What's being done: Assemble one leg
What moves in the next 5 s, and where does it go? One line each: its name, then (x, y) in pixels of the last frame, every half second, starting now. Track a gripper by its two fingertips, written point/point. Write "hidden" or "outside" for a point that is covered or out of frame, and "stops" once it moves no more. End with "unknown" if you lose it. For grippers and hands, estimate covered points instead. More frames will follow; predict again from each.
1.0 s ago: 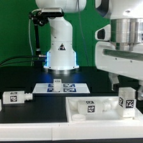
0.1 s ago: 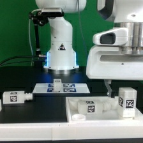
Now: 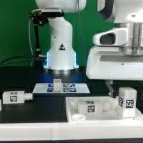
gripper: (115, 97)/outside (123, 97)/(135, 98) (122, 97)/(131, 101) (122, 97)/(129, 101) (121, 95)/outside (116, 98)/outside (118, 98)/(142, 99) (122, 97)/(134, 99) (124, 98)/(130, 101) (125, 97)/(132, 102) (119, 98)/outside

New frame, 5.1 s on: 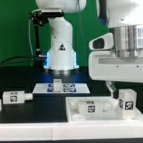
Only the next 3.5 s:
gripper: (118, 98)/outside (117, 99)/outside (118, 100)/(136, 100) (121, 100)/(133, 101) (121, 99)/(130, 102) (122, 98)/(127, 102) (126, 98)/(125, 101) (126, 97)/(124, 103)

